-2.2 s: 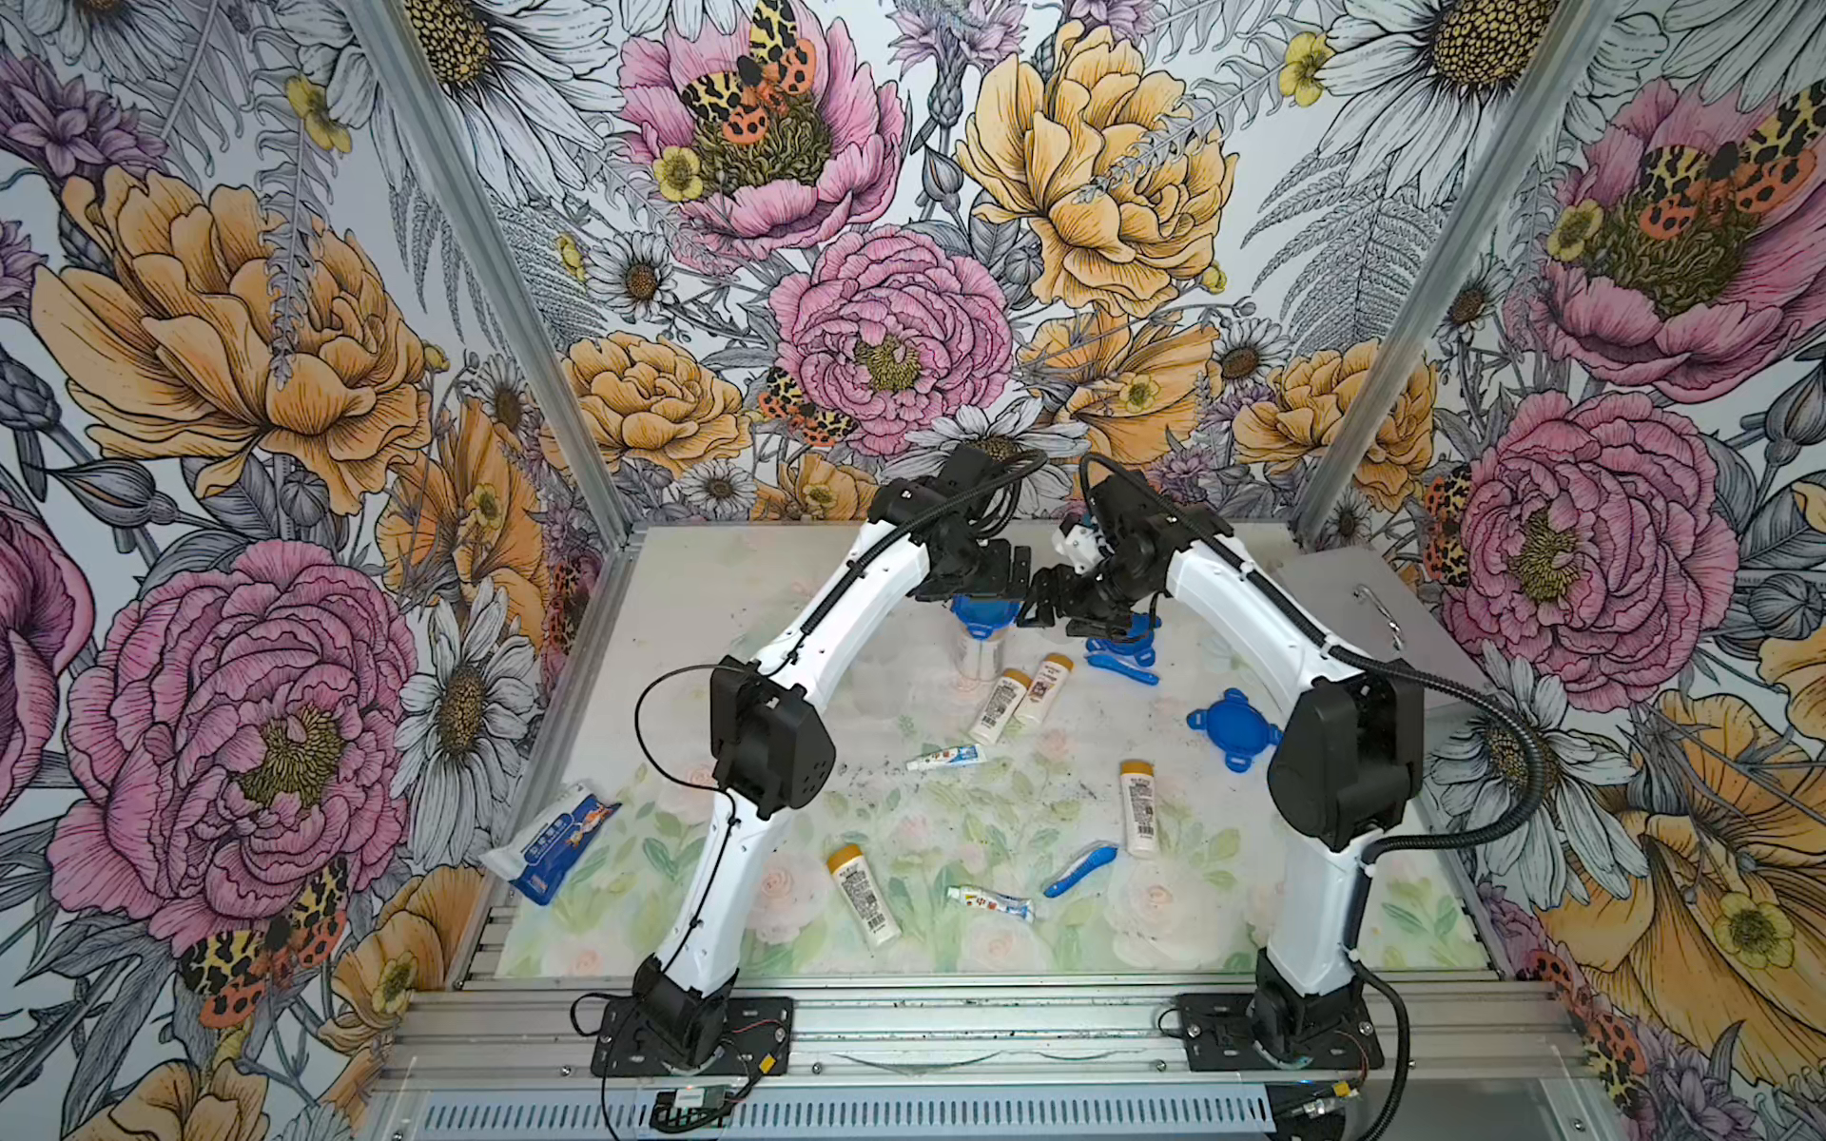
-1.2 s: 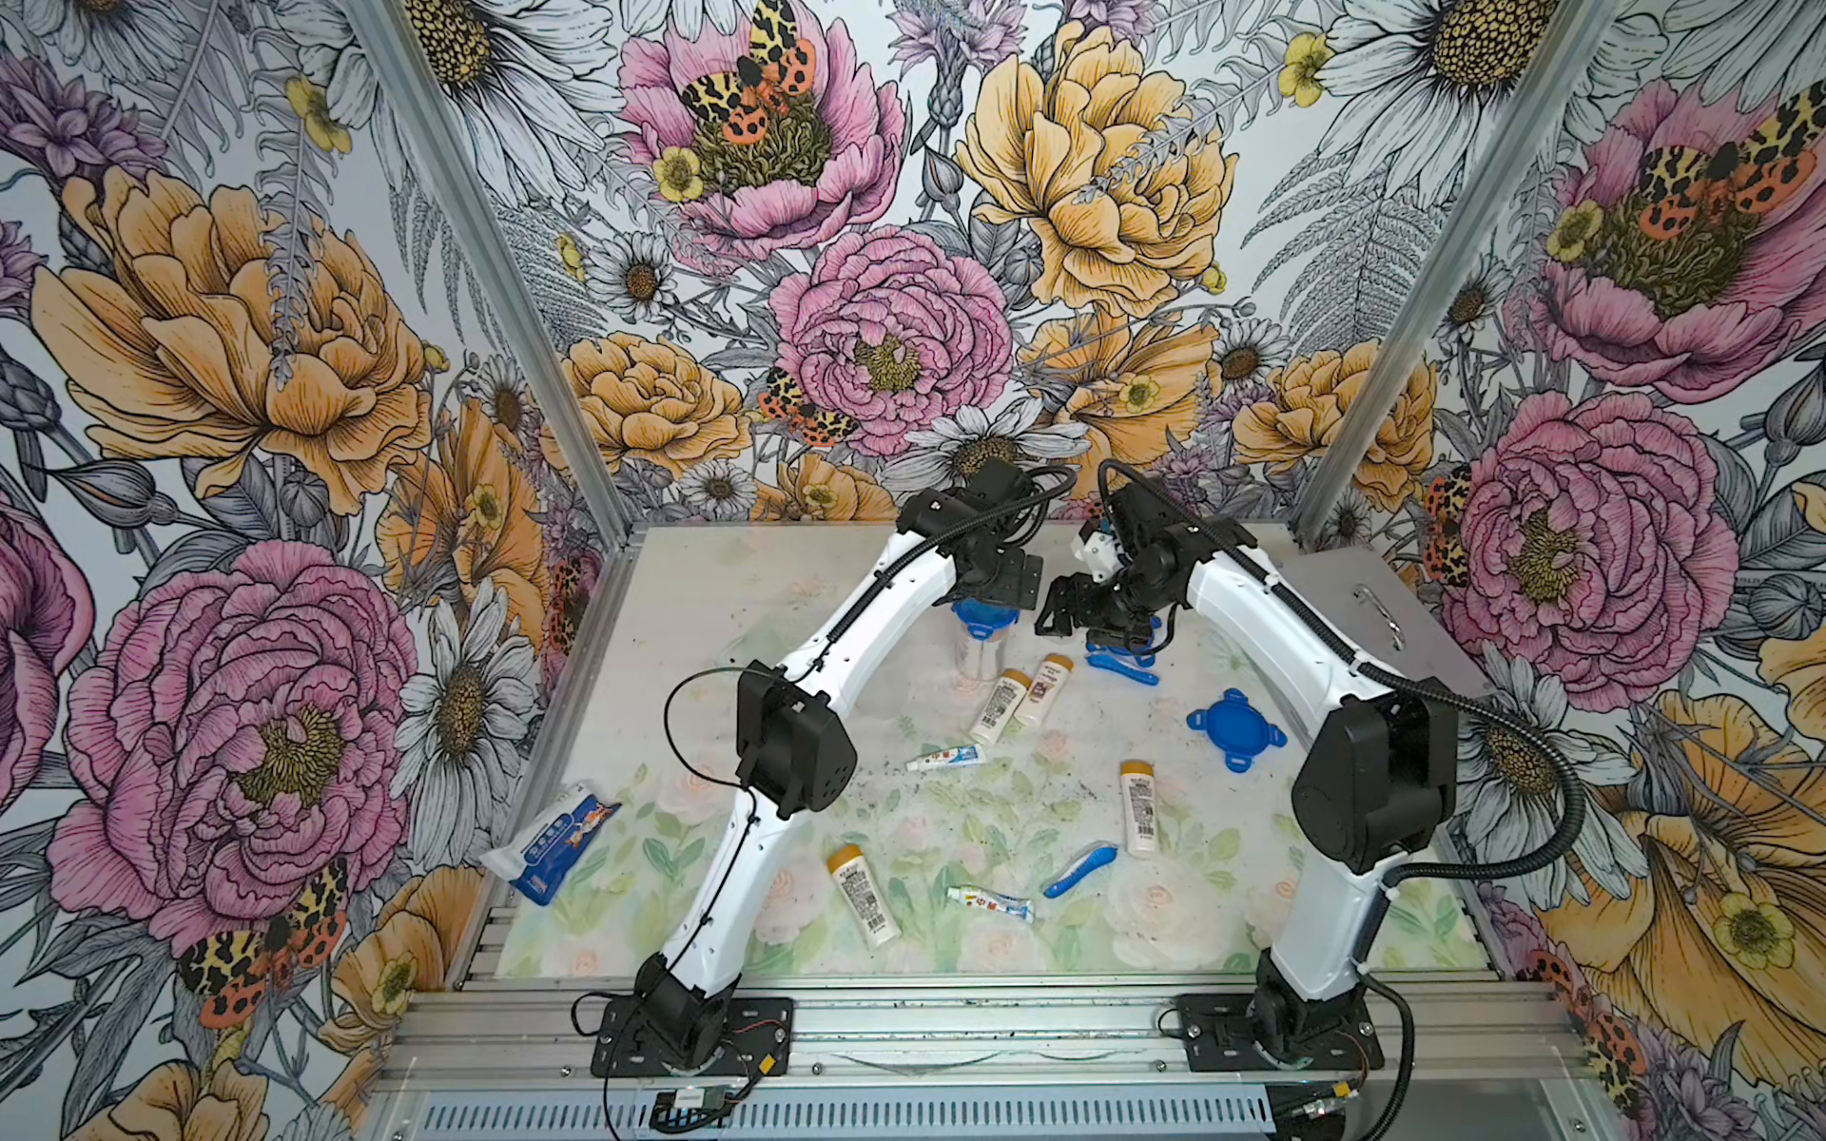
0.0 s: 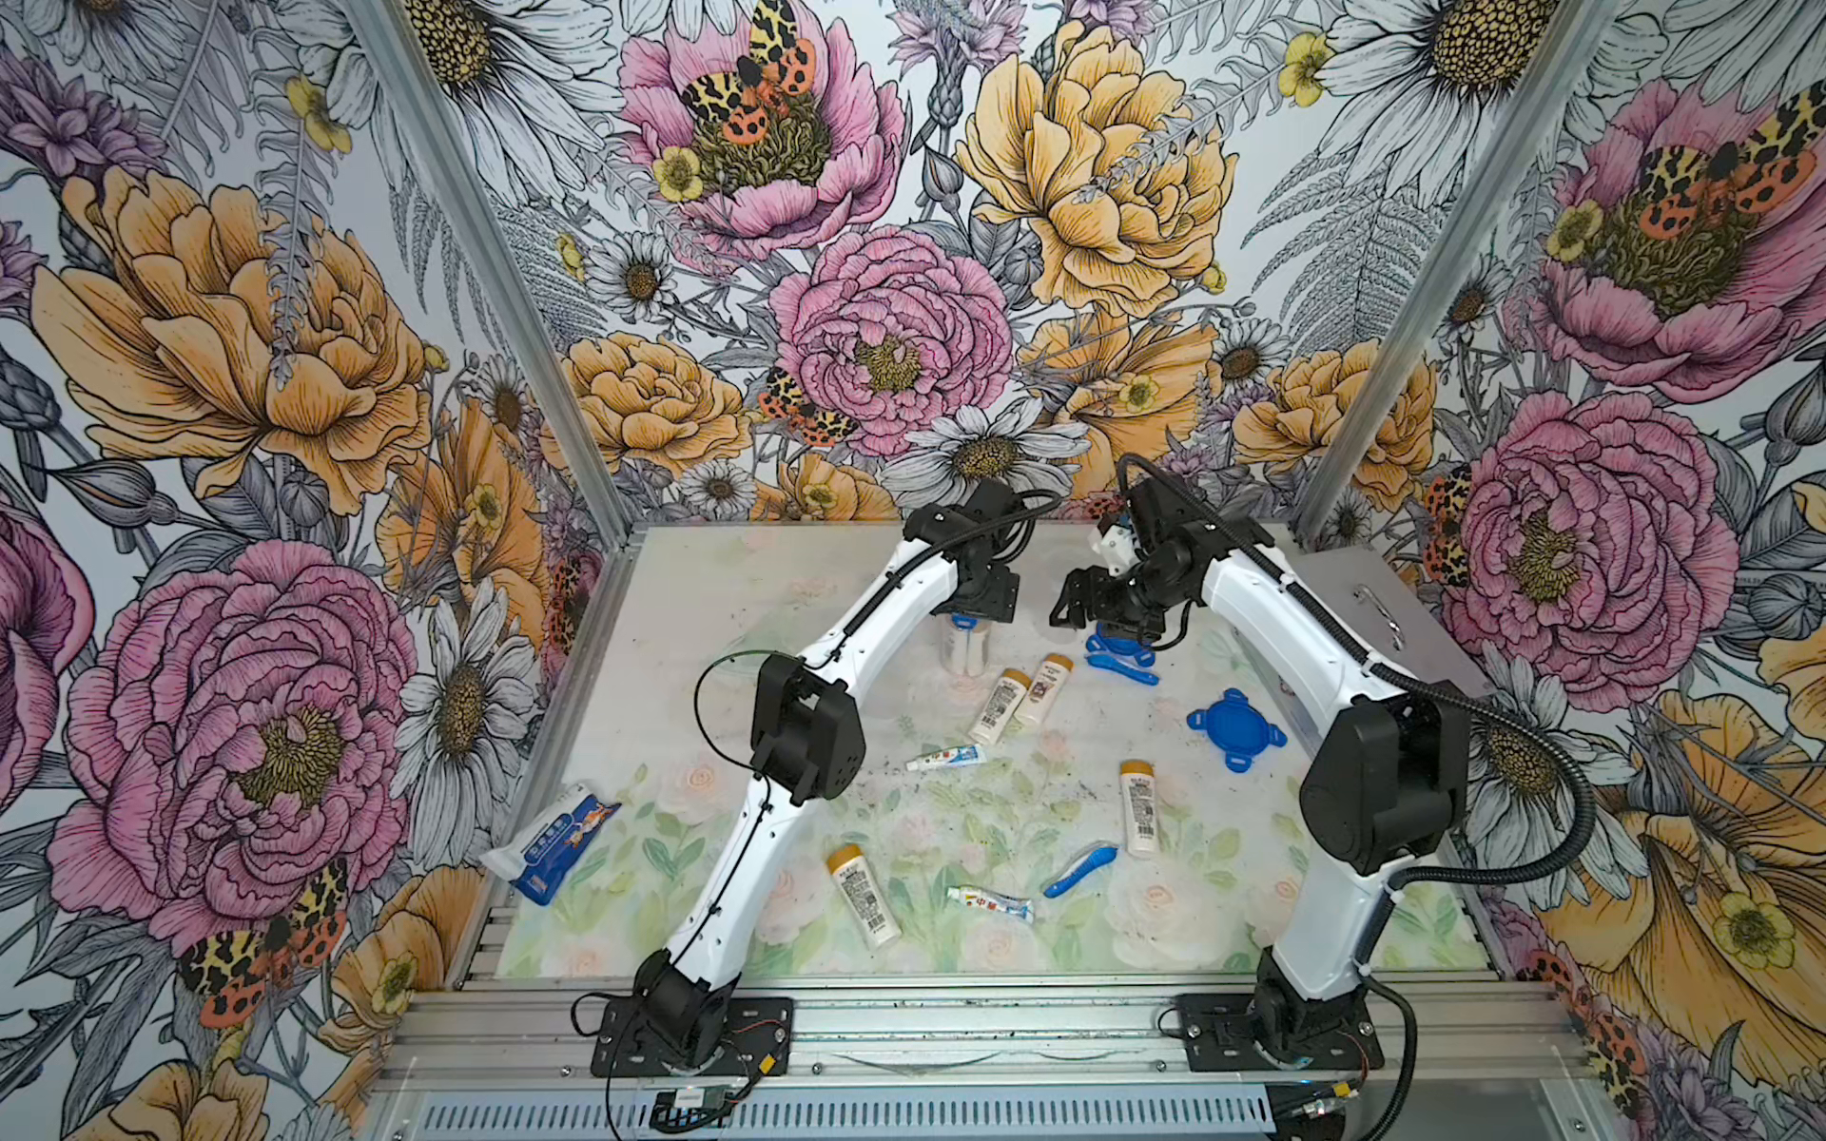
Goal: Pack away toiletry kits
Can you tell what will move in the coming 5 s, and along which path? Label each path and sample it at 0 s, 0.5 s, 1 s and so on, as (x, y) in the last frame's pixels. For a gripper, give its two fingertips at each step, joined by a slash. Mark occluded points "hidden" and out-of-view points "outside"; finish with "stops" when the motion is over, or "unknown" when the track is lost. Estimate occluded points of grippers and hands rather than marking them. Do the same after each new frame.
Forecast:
clear container with blue lid: (973, 636) (856, 585) (859, 584) (862, 583) (864, 582) hidden hidden hidden hidden hidden hidden
white bottle with orange cap: (1138, 804) (1138, 804) (1138, 804) (1138, 804) (1137, 804) (1133, 803) (1129, 802) (1092, 769) (1021, 692) (981, 661) (953, 654)
robot's left gripper: (942, 600)/(998, 608) (824, 559)/(879, 554) (826, 563)/(890, 558) (809, 554)/(878, 552) (877, 561)/(949, 565) (926, 600)/(997, 602) (931, 632)/(1001, 627) (924, 670)/(993, 660) (942, 659)/(1007, 645) (952, 670)/(1006, 655) (969, 652)/(991, 644)
robot's right gripper: (1055, 620)/(1103, 630) (1056, 617)/(1104, 627) (1059, 616)/(1107, 626) (1072, 652)/(1123, 660) (1088, 738)/(1142, 746) (1107, 815)/(1163, 823) (1112, 821)/(1145, 825) (1074, 787)/(1098, 784) (995, 711)/(1016, 702) (980, 688)/(999, 678) (961, 693)/(977, 682)

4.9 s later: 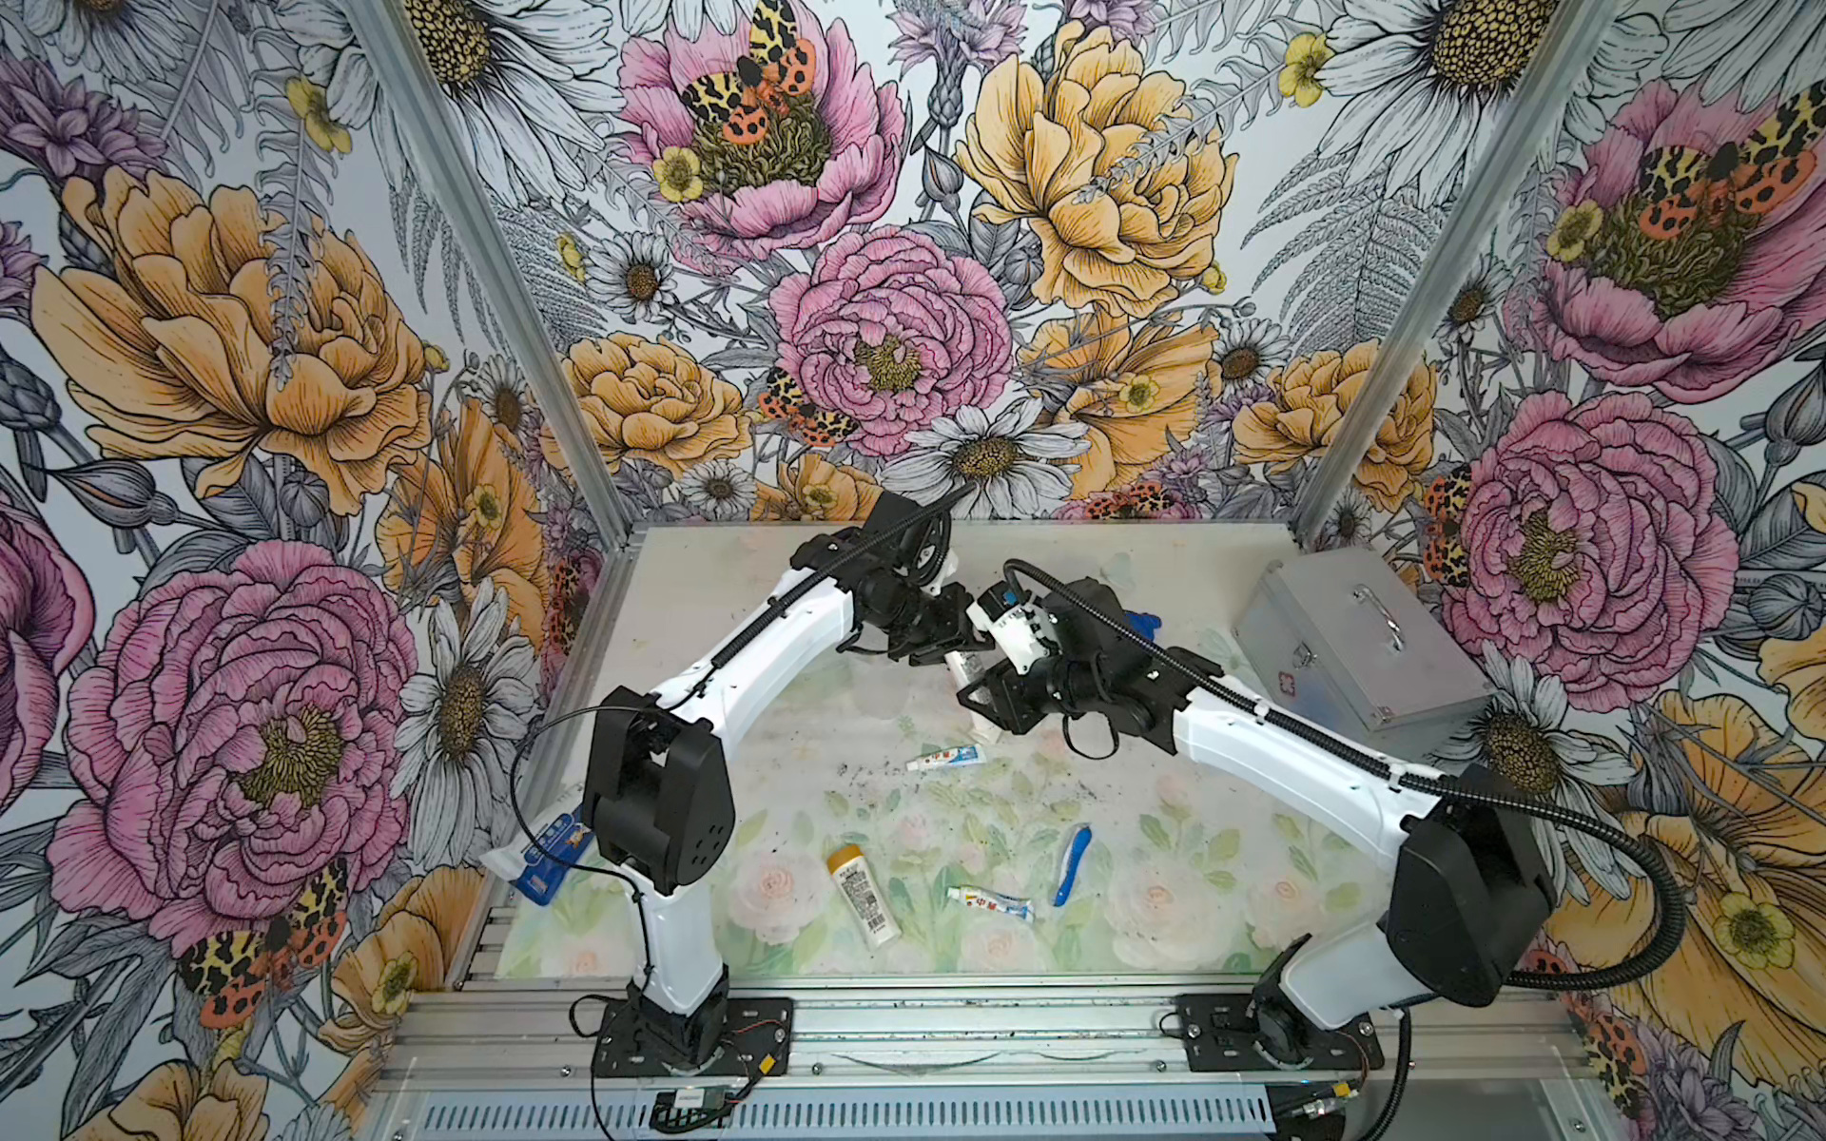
white bottle with orange cap: (959, 656) (928, 644) (898, 631) (867, 619) (870, 631) (866, 672) stops
white bottle with orange cap: (999, 707) (999, 707) (999, 707) (999, 707) (999, 707) (999, 710) (996, 710) (992, 709) (988, 708) (966, 690) (940, 668)
robot's left gripper: (965, 655)/(993, 645) (942, 628)/(955, 623) (864, 582)/(880, 580) (874, 570)/(889, 571) (877, 586)/(892, 588) (874, 591)/(899, 594) (870, 600)/(900, 603) (843, 579)/(887, 580) (844, 598)/(900, 590) (862, 642)/(913, 614) (900, 639)/(943, 614)
robot's right gripper: (961, 694)/(978, 682) (936, 677)/(960, 661) (996, 656)/(1038, 652) (1021, 703)/(1064, 702) (1019, 698)/(1061, 697) (993, 689)/(1031, 687) (983, 708)/(1021, 703) (986, 722)/(1013, 715) (983, 724)/(1003, 717) (956, 700)/(973, 692) (927, 682)/(942, 673)

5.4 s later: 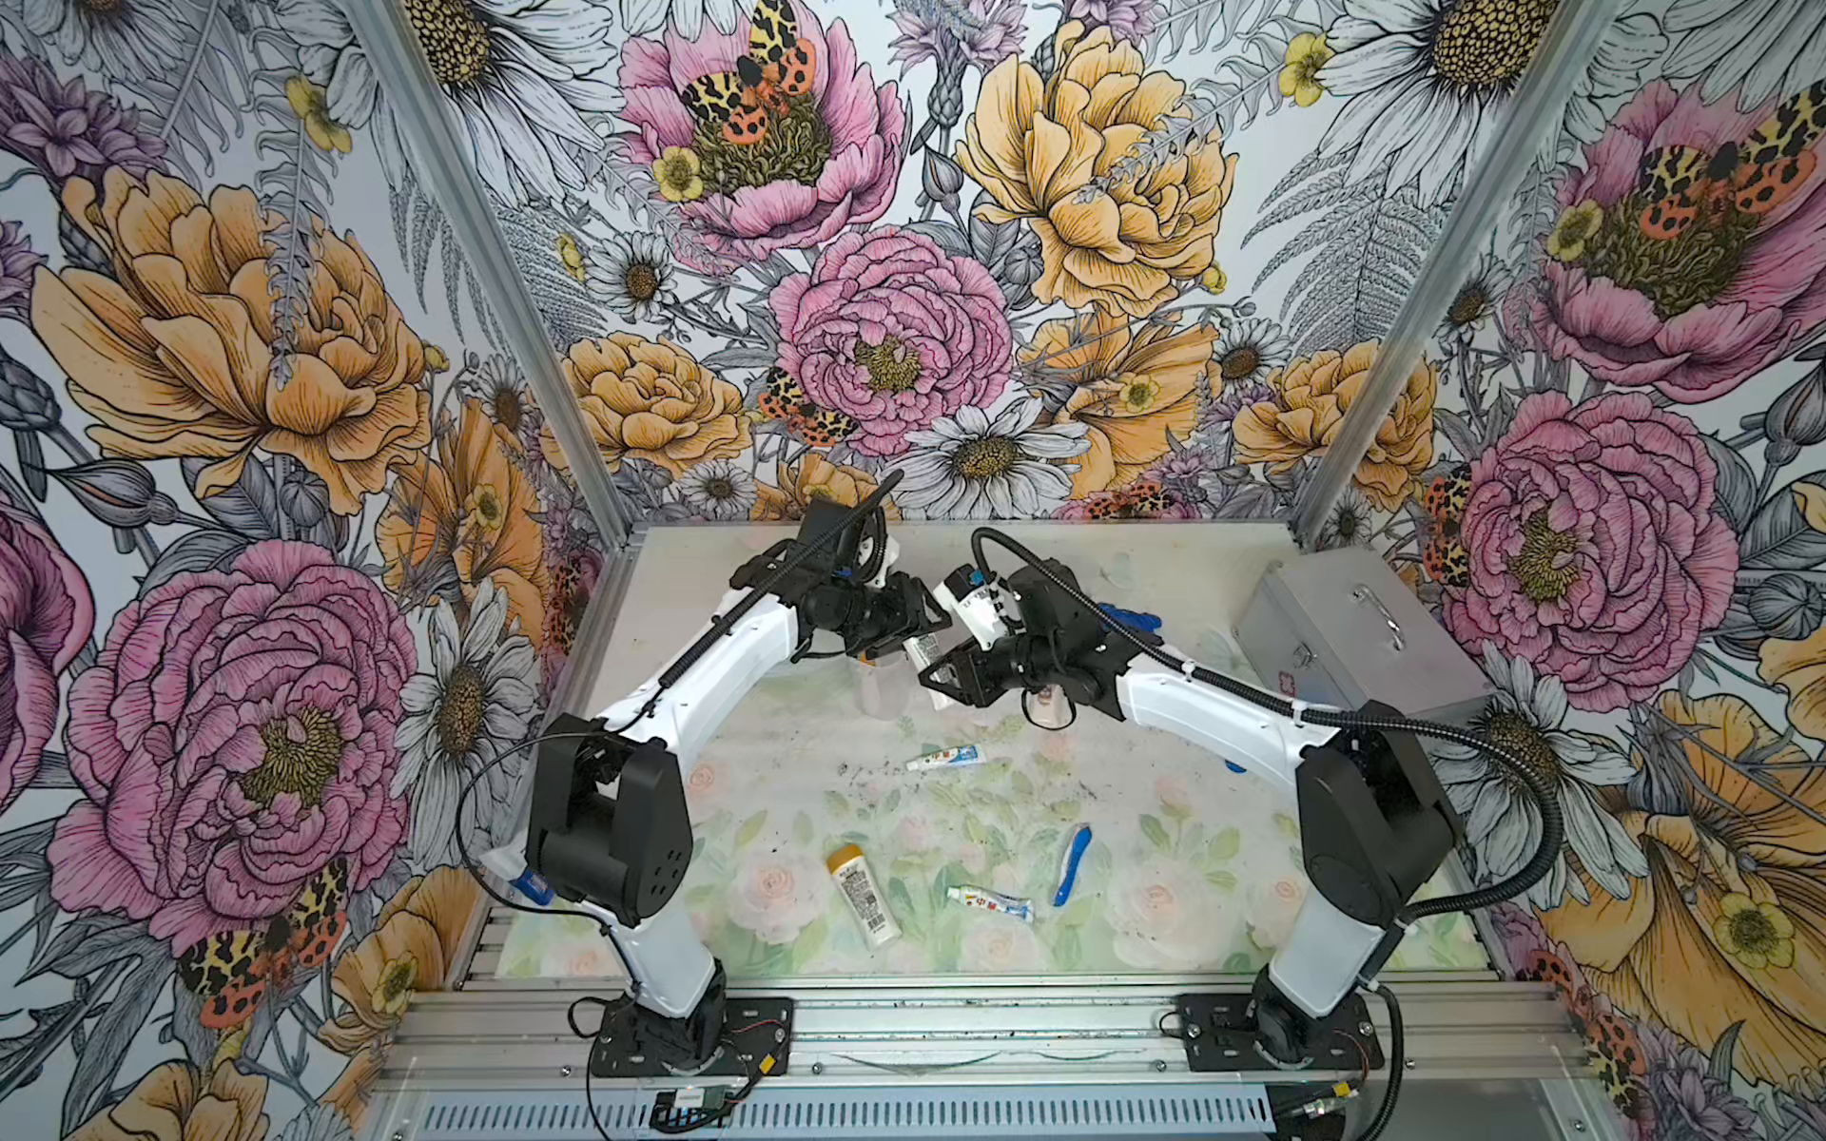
white bottle with orange cap: (919, 650) (909, 644) (879, 625) (880, 620) (889, 638) (895, 662) stops
robot's left gripper: (922, 639)/(952, 623) (916, 628)/(929, 621) (863, 582)/(879, 580) (878, 578)/(895, 579) (890, 605)/(906, 607) (886, 618)/(906, 619) (877, 634)/(903, 635) (844, 613)/(878, 608) (823, 611)/(864, 604) (813, 618)/(856, 610) (819, 635)/(868, 628)
robot's right gripper: (920, 678)/(934, 669) (909, 677)/(936, 660) (932, 676)/(969, 653) (947, 700)/(983, 679) (937, 733)/(973, 711) (929, 750)/(963, 722) (934, 768)/(963, 738) (949, 773)/(960, 761) (952, 780)/(965, 764) (956, 775)/(960, 769) (970, 777)/(971, 776)

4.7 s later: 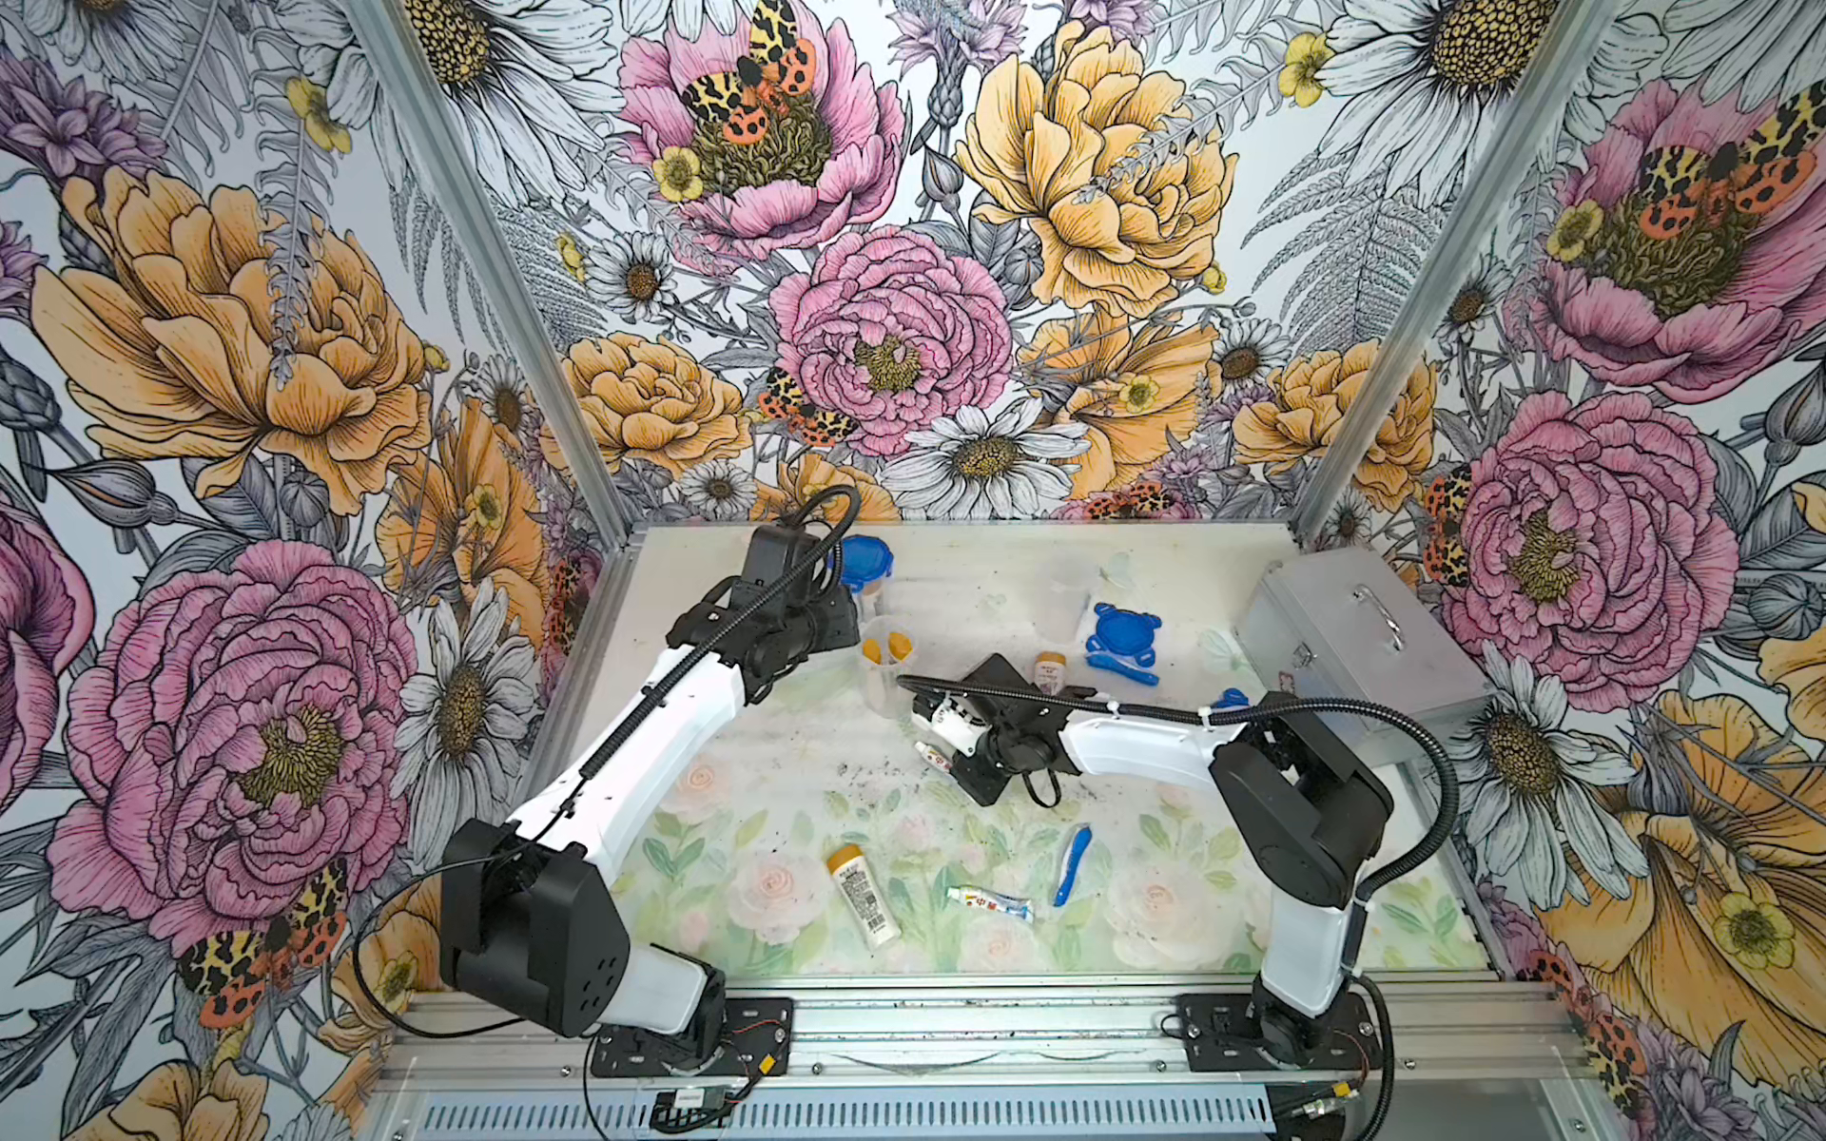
small toothpaste tube: (947, 764) (976, 762) (970, 728) (964, 695) (945, 672) (917, 656) (890, 640) (886, 644) (892, 662) (896, 679) (896, 681)
robot's left gripper: (812, 619)/(854, 611) (835, 649)/(893, 640) (901, 683)/(951, 669) (927, 679)/(957, 667) (946, 664)/(953, 661) (898, 634)/(907, 631) (861, 595)/(872, 594) (884, 608)/(894, 609) (882, 619)/(904, 621) (877, 635)/(907, 637) (865, 633)/(917, 635)
robot's right gripper: (958, 774)/(960, 772) (988, 774)/(989, 773) (976, 723)/(977, 722) (962, 691)/(963, 690) (958, 690)/(959, 689) (950, 718)/(982, 685) (971, 754)/(1003, 722) (987, 779)/(1019, 749) (991, 806)/(1022, 775) (996, 840)/(1026, 808) (1003, 819)/(1041, 795)

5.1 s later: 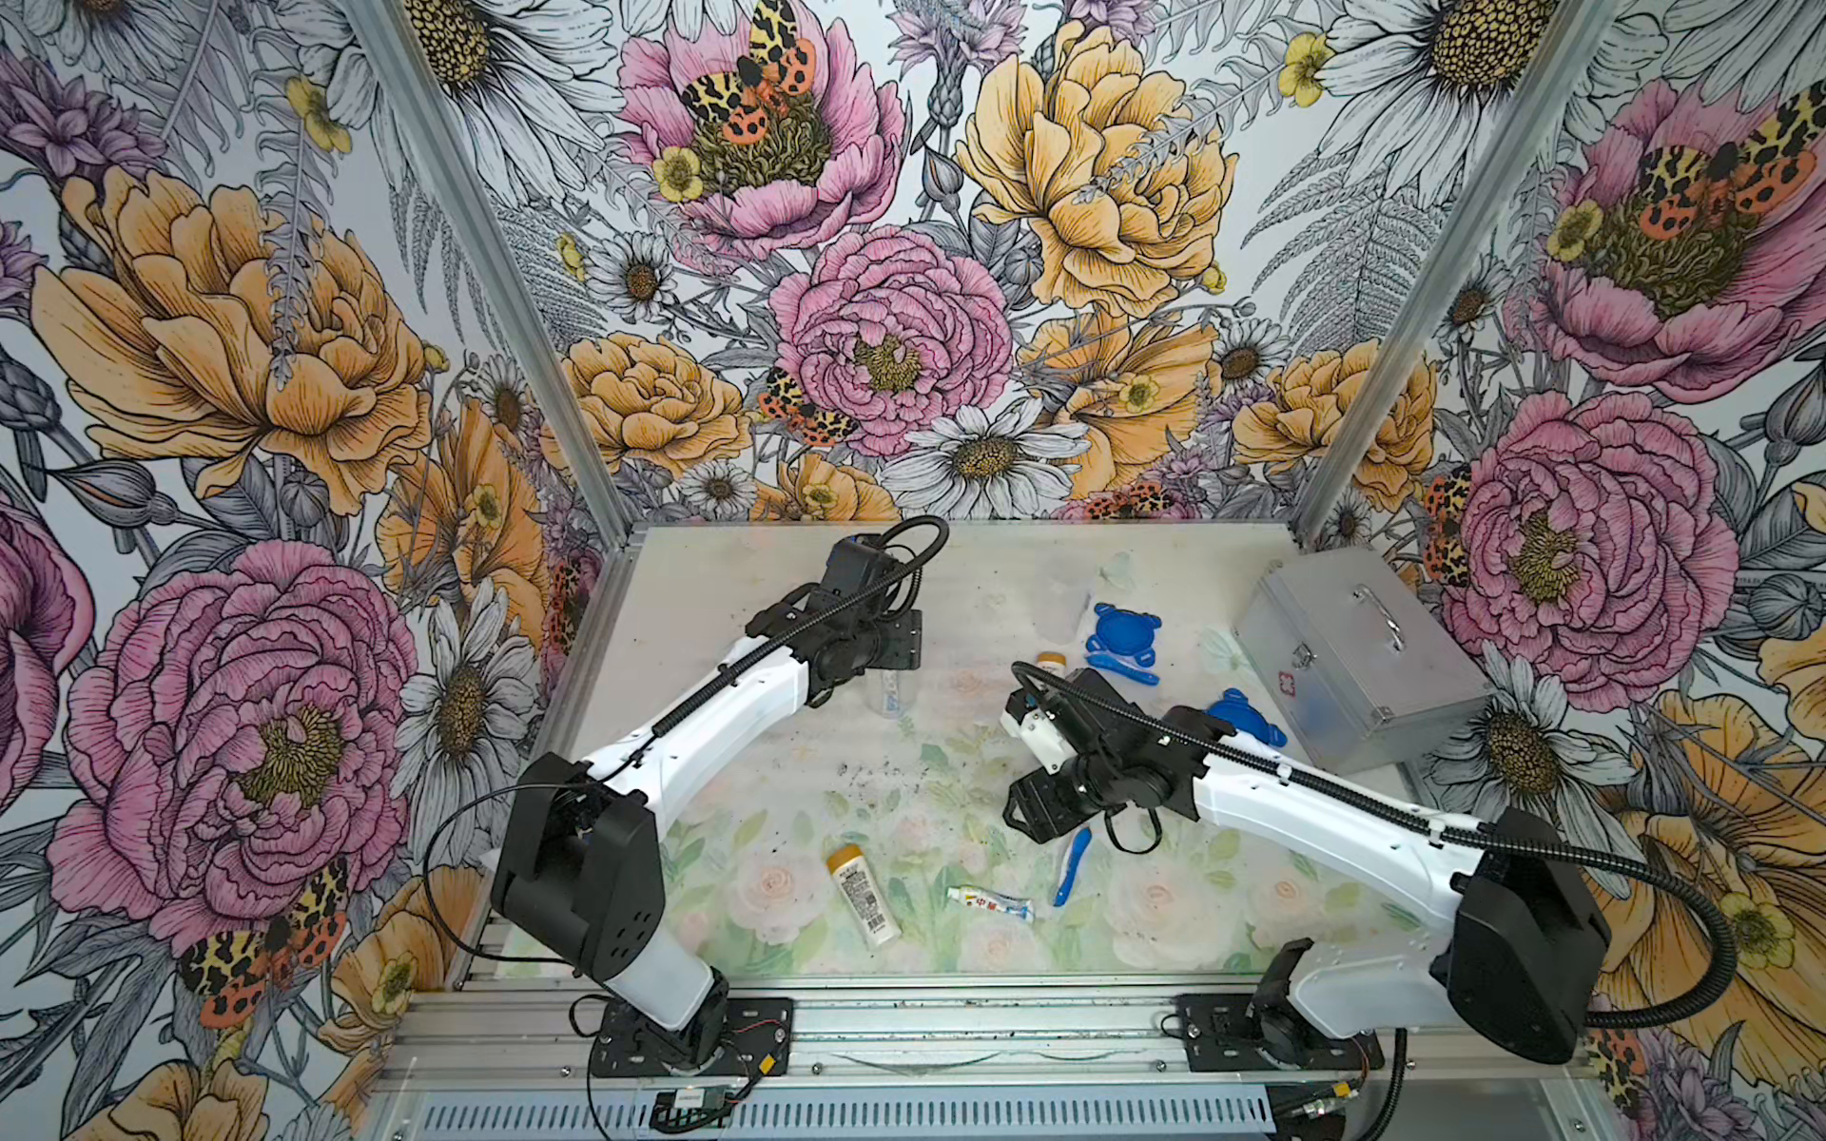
blue folding toothbrush: (1070, 864) (1070, 864) (1070, 864) (1062, 866) (1061, 857) (1026, 809) (980, 751) (966, 715) (962, 686) (934, 668) (871, 622)
robot's left gripper: (863, 634)/(916, 636) (853, 638)/(908, 635) (869, 654)/(924, 641) (869, 663)/(924, 652) (865, 675)/(920, 663) (868, 680)/(931, 666) (895, 672)/(955, 651) (913, 675)/(961, 655) (933, 675)/(970, 659) (945, 669)/(954, 665) (858, 594)/(869, 592)
robot's right gripper: (1008, 817)/(1047, 795) (1053, 819)/(1098, 819) (1049, 859)/(1091, 862) (1043, 880)/(1069, 878) (1051, 879)/(1065, 877) (1027, 818)/(1040, 812) (979, 777)/(990, 768) (959, 735)/(969, 726) (956, 706)/(966, 699) (943, 697)/(955, 689) (968, 685)/(1020, 662)

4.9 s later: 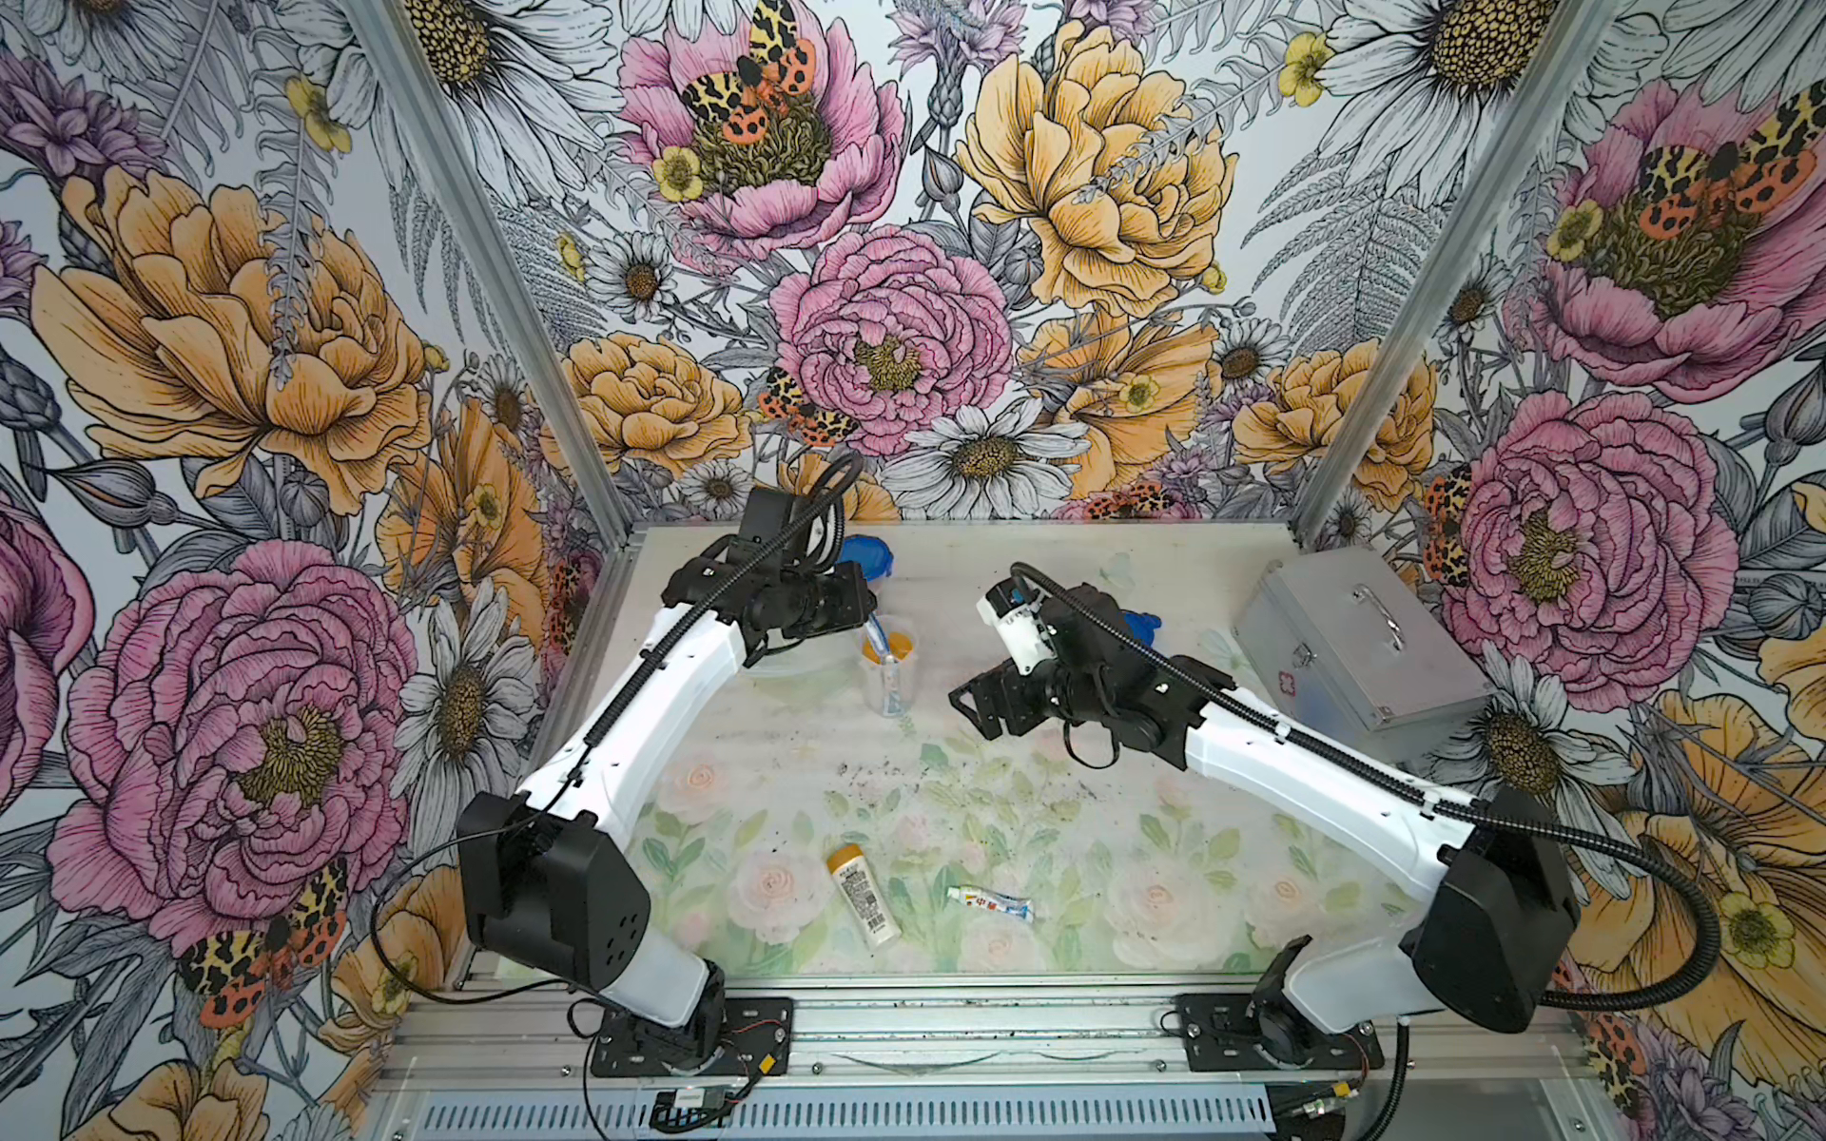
blue folding toothbrush: (870, 625) (873, 610) (883, 636) (885, 646) (885, 655) (885, 663) stops
robot's left gripper: (865, 606)/(875, 604) (874, 584)/(886, 584) (892, 589)/(904, 591) (887, 591)/(898, 593) (886, 591)/(897, 593) (881, 601)/(892, 604) (869, 605)/(902, 612) (868, 609)/(938, 622) (933, 622)/(1001, 632) (939, 616)/(1006, 624) (922, 616)/(988, 620)
robot's right gripper: (954, 696)/(1004, 668) (998, 675)/(1052, 662) (1027, 663)/(1082, 657) (1026, 665)/(1081, 660) (1019, 658)/(1074, 654) (1010, 661)/(1064, 656) (1010, 660)/(1063, 655) (1043, 662)/(1100, 668) (1099, 688)/(1160, 711) (1177, 698)/(1237, 731) (1189, 694)/(1249, 721)

